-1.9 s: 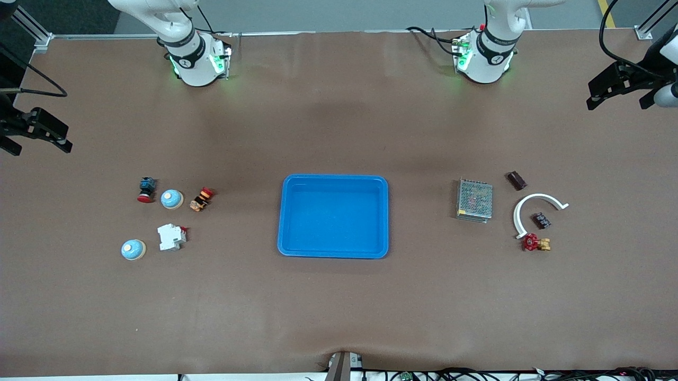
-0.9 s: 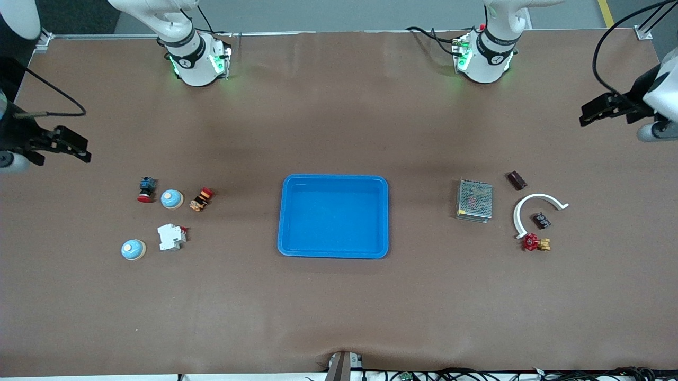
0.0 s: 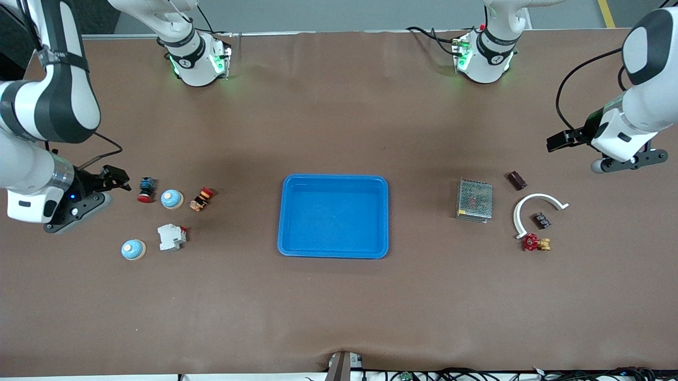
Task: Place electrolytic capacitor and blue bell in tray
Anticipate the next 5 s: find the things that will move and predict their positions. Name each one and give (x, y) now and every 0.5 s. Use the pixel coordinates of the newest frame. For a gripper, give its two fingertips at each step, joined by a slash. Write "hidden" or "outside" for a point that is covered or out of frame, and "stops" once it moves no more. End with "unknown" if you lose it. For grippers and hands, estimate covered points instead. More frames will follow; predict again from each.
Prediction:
dark brown electrolytic capacitor: (517, 180) (517, 180) (517, 180) (517, 180) (517, 180) (518, 180) (514, 185) (507, 194) (493, 200) (464, 204) (431, 209)
robot's left gripper: (549, 149)/(584, 142) (531, 159)/(561, 148) (523, 173)/(549, 160) (518, 180)/(536, 170) (513, 184)/(529, 174) (513, 182)/(523, 176) (514, 184)/(522, 180) (508, 196)/(515, 192) (488, 204)/(496, 199) (461, 207)/(468, 200) (429, 210)/(436, 203)
robot's right gripper: (95, 208)/(127, 188) (95, 230)/(116, 203) (114, 246)/(128, 218) (118, 252)/(130, 224) (120, 256)/(132, 228) (123, 260)/(136, 233) (125, 263)/(138, 236) (125, 264)/(138, 237) (126, 263)/(138, 238) (128, 260)/(137, 242) (131, 256)/(140, 238)

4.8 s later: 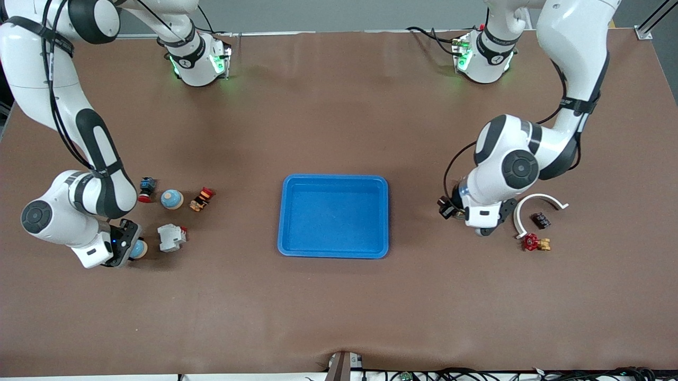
blue bell: (137, 249) (131, 246) (153, 228) (215, 203) (265, 190) hidden hidden hidden hidden hidden hidden
dark brown electrolytic capacitor: (446, 207) (408, 211) (375, 210) (362, 208) stops
robot's left gripper: (443, 209)/(450, 202) (405, 212)/(411, 204) (375, 208)/(381, 201) (360, 208)/(365, 200) (355, 214)/(364, 201) (371, 232)/(385, 207) (420, 233)/(438, 207) (468, 234)/(489, 209) (501, 231)/(524, 210) (524, 228)/(548, 210) (537, 223)/(561, 209)
robot's right gripper: (130, 258)/(139, 240) (123, 256)/(134, 237) (145, 235)/(161, 219) (206, 201)/(227, 191) (260, 188)/(281, 182) (282, 192)/(302, 188) (300, 189)/(319, 186) (304, 197)/(322, 194) (308, 198)/(326, 195) (308, 198)/(327, 195) (305, 199)/(332, 194)

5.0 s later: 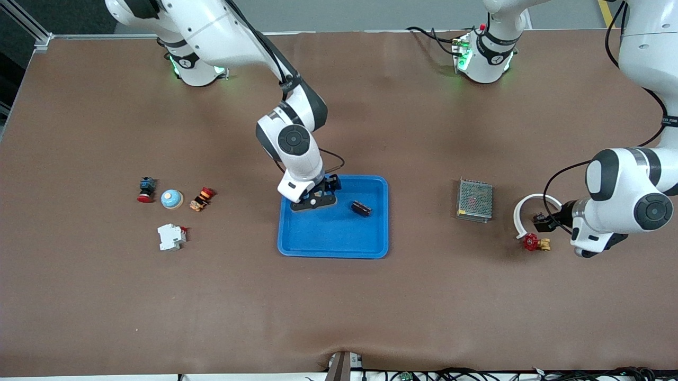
black electrolytic capacitor: (541, 220) (541, 220) (541, 220) (540, 223) (528, 232) (516, 240) (477, 243) (436, 242) (397, 238) (367, 237) (359, 237)
robot's left gripper: (537, 223)/(562, 209) (540, 221)/(560, 209) (535, 222)/(551, 212) (539, 222)/(547, 217) (535, 234)/(543, 228) (511, 243)/(519, 237) (472, 247)/(479, 239) (430, 241)/(437, 233) (392, 236)/(398, 227) (359, 239)/(364, 230) (354, 237)/(358, 228)
robot's right gripper: (305, 198)/(332, 193) (251, 177)/(282, 166) (188, 185)/(218, 169) (149, 199)/(175, 179) (158, 198)/(180, 178) (155, 201)/(176, 179) (158, 204)/(177, 182) (161, 206)/(179, 184) stops

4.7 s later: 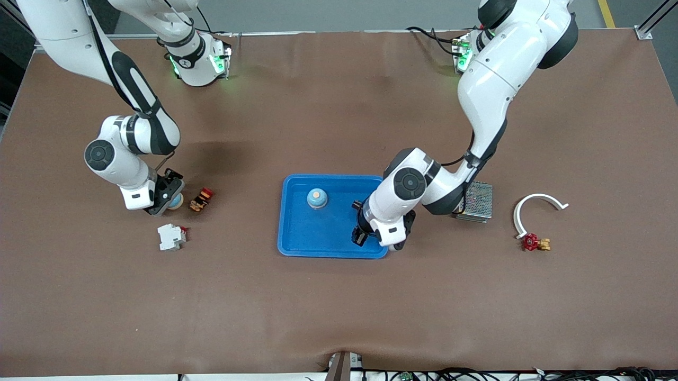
robot's left gripper: (354, 238)/(358, 229) (354, 239)/(359, 228) (356, 251)/(367, 227) (388, 257)/(404, 231) (447, 244)/(474, 224) (516, 220)/(552, 205) (560, 199)/(602, 188) (592, 158)/(639, 150) (596, 128)/(644, 122) (585, 121)/(632, 117) (578, 121)/(625, 117)
robot's right gripper: (162, 208)/(179, 187) (166, 207)/(178, 191) (166, 208)/(178, 193) (157, 207)/(170, 191) (174, 208)/(191, 192) (214, 201)/(235, 192) (254, 209)/(277, 205) (279, 212)/(301, 212) (289, 223)/(310, 224) (302, 223)/(321, 223) (304, 221)/(323, 220)

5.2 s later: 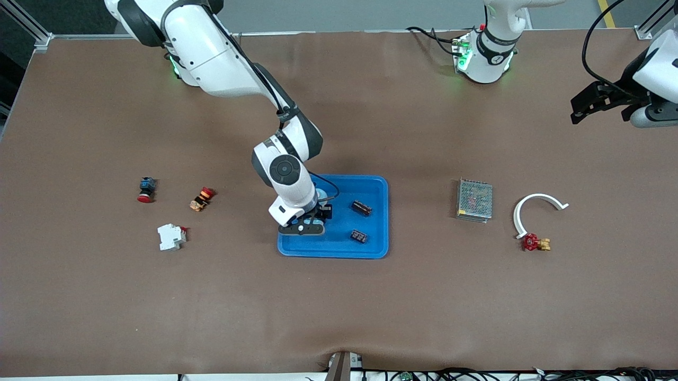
robot's right gripper: (304, 220)/(324, 220) (301, 221)/(327, 220) (283, 193)/(315, 190) (250, 151)/(286, 146) (193, 128)/(232, 121) (113, 137)/(152, 129) (44, 144)/(86, 143) (28, 150)/(70, 150) stops

